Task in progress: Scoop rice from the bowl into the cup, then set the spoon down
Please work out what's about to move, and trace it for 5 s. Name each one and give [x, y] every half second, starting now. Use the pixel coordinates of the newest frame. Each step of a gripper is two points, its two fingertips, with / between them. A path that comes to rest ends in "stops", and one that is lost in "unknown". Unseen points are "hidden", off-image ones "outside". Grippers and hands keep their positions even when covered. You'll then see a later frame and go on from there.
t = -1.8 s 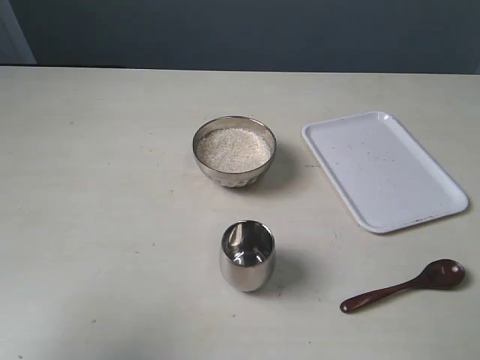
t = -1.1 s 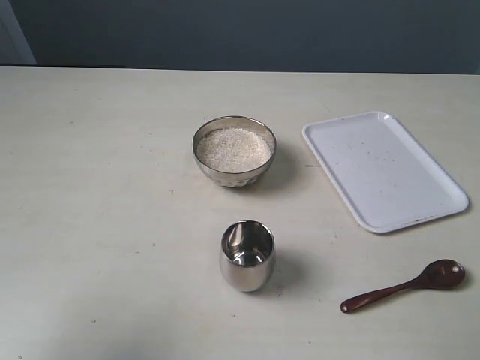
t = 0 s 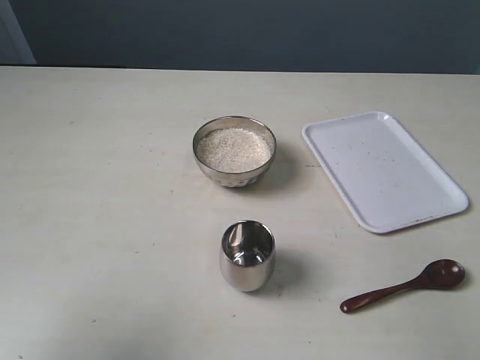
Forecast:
dark wooden spoon: [409, 285] [409, 285] [409, 285] [409, 285] [409, 285] [409, 285] [409, 285] [398, 273] [396, 282] [396, 288] [396, 289]
robot's right gripper: outside outside [453, 283]/[453, 283] [422, 180]/[422, 180] [370, 236]/[394, 270] [357, 284]/[384, 320] [359, 277]/[382, 313] [343, 278]/[352, 291] [347, 310]/[351, 315] [376, 350]/[376, 350] [326, 313]/[326, 313]

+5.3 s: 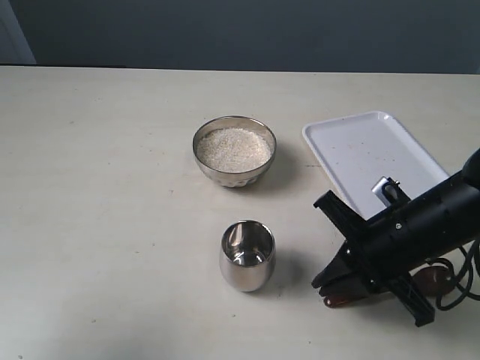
dark wooden spoon: [396, 289] [396, 289] [396, 289] [396, 289] [397, 292] [426, 300] [443, 243] [453, 168] [413, 136] [355, 95] [308, 86]
robot's right gripper: [310, 287]/[317, 295] [309, 276]/[332, 311] [341, 286]/[367, 320] [342, 287]/[365, 320] [343, 302]/[360, 327] [397, 336]/[413, 344] [427, 299]/[444, 301] [467, 207]/outside [448, 217]/[461, 209] [410, 131]/[414, 117] [355, 92]/[356, 79]

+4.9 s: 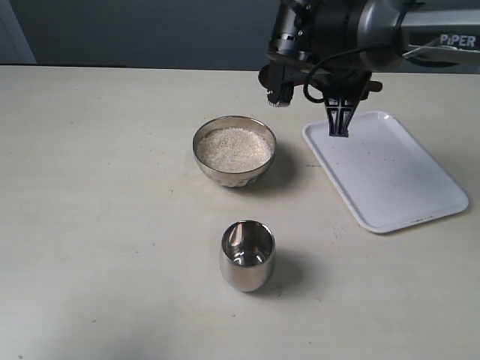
dark wooden spoon: [315, 81] [280, 107] [276, 112] [270, 122] [266, 130] [264, 137] [263, 144] [261, 143] [257, 138] [273, 140] [253, 130]
robot's right gripper: [362, 95]/[364, 82] [325, 95]/[323, 83] [321, 100]/[319, 88] [310, 100]/[306, 90] [307, 108]/[301, 98] [299, 110]/[293, 100] [300, 126]/[294, 116] [292, 121]/[286, 112] [296, 137]/[291, 127] [317, 144]/[314, 133] [299, 147]/[297, 136]

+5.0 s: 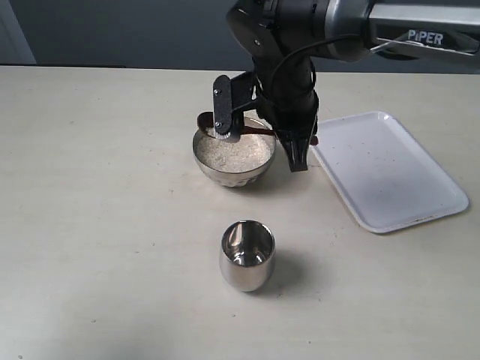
dark wooden spoon: [253, 130] [274, 154] [289, 179] [285, 209] [296, 223] [291, 221] [289, 224] [292, 224] [294, 218] [292, 211] [290, 214]
robot's right gripper: [299, 147]/[297, 136] [321, 190]/[319, 178] [345, 198]/[345, 185] [330, 224]/[328, 209] [351, 242]/[349, 227] [353, 241]/[352, 226] [346, 237]/[345, 221] [349, 234]/[349, 218] [346, 222]/[345, 207] [335, 212]/[334, 197] [332, 214]/[332, 199]

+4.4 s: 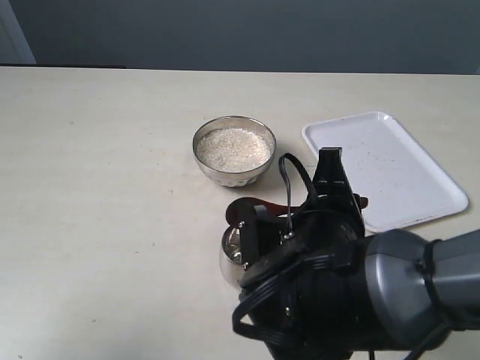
dark wooden spoon: [293, 210] [291, 214] [289, 217] [317, 208] [365, 190] [413, 173] [373, 132] [368, 141] [371, 147] [384, 152] [386, 153]
robot's right gripper: [343, 212]/[343, 197] [335, 217]/[334, 203] [329, 211]/[329, 196] [368, 227]/[375, 213] [356, 234]/[368, 226] [434, 214]/[446, 208] [383, 170]/[393, 166] [379, 178]/[389, 174] [373, 181]/[387, 178] [382, 162]/[398, 158] [417, 101]/[417, 101]

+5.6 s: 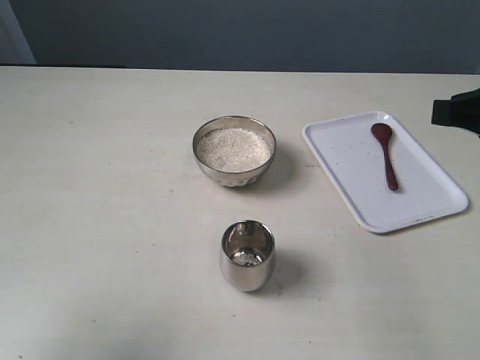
robot's right gripper: [455, 108]/[455, 108] [475, 85]/[475, 85] outside outside outside stops

